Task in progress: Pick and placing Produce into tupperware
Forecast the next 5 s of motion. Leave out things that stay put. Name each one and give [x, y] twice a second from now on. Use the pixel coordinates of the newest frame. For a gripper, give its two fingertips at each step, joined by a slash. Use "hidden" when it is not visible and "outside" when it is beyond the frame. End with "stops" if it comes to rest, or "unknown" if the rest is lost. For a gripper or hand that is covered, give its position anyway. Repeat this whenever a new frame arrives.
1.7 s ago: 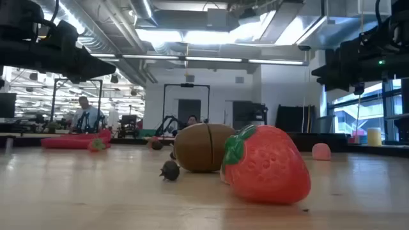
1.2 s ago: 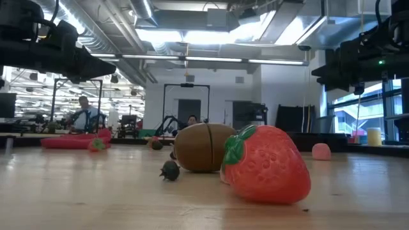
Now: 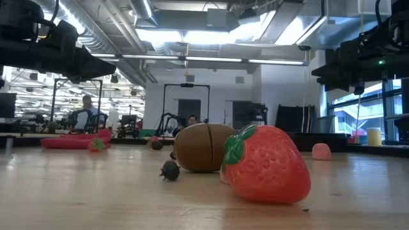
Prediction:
robot's right gripper: [311, 74]/[316, 81] [311, 74]/[316, 81] [311, 74]/[316, 81] [311, 74]/[316, 81] [311, 74]/[316, 81] [311, 74]/[316, 81] [311, 74]/[316, 81] [311, 74]/[316, 81] [312, 68]/[316, 76] [312, 61]/[316, 70] [310, 70]/[313, 79]

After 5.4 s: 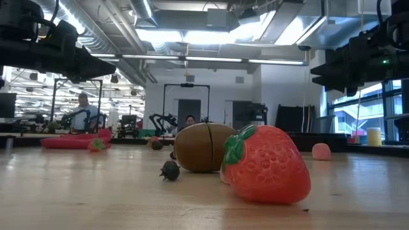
pink toy fruit piece: [321, 151] [321, 151] [321, 151] [321, 151] [321, 151] [318, 148] [297, 121] [289, 98] [296, 114] hidden hidden
robot's right gripper: [310, 73]/[312, 81] [313, 43]/[312, 52] [302, 78]/[294, 84] [319, 125]/[306, 130] [323, 152]/[311, 151] [319, 161]/[313, 160] [278, 123]/[278, 123] [283, 97]/[286, 97] [289, 117]/[293, 117] [291, 134]/[296, 133] [275, 117]/[286, 117]

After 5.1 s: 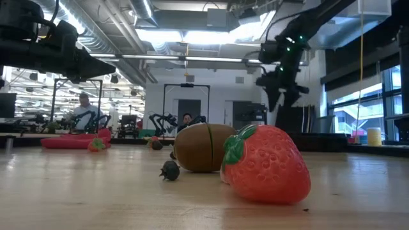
small red strawberry: hidden hidden hidden hidden hidden hidden hidden [275, 110] [291, 122] hidden hidden
robot's right gripper: [268, 112]/[280, 113] [238, 106]/[243, 110] [243, 128]/[247, 130] [239, 142]/[241, 143] [240, 157]/[242, 156] [245, 154]/[245, 154] [245, 124]/[247, 124] [274, 115]/[277, 115] [286, 128]/[290, 128] [283, 128]/[292, 128] [267, 126]/[273, 126]

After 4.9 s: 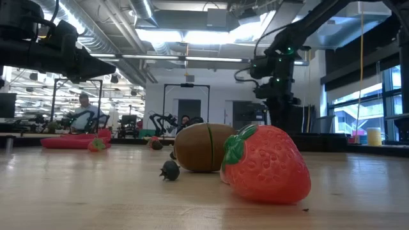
robot's right gripper: [272, 126]/[279, 127] [240, 119]/[244, 120] [217, 121]/[219, 122] [222, 148]/[225, 145] [223, 150]/[227, 149] [225, 158]/[228, 157] [226, 155]/[228, 154] [258, 126]/[262, 126] [283, 130]/[288, 130] [281, 130]/[289, 130] [279, 130]/[289, 130]

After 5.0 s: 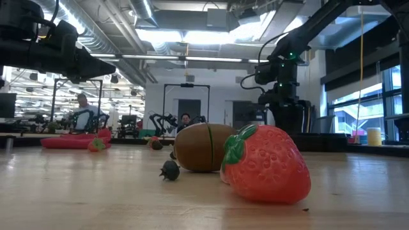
robot's right gripper: [279, 130]/[289, 130] [270, 125]/[283, 125] [225, 105]/[233, 109] [201, 97]/[202, 103] [192, 109]/[191, 112] [185, 131]/[185, 132] [187, 155]/[187, 153] [186, 156]/[187, 155] [203, 139]/[205, 139] [245, 106]/[248, 107] [300, 114]/[306, 114]

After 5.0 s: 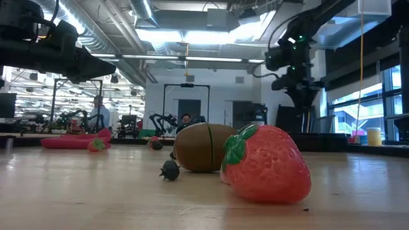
robot's right gripper: [300, 114]/[306, 114] [326, 129]/[332, 127] [325, 132]/[333, 129] [313, 119]/[324, 117] [249, 92]/[257, 96] [193, 75]/[194, 80] [175, 124]/[168, 126] [172, 153]/[165, 153] [176, 161]/[173, 161] [178, 163]/[176, 163] [216, 118]/[216, 119]

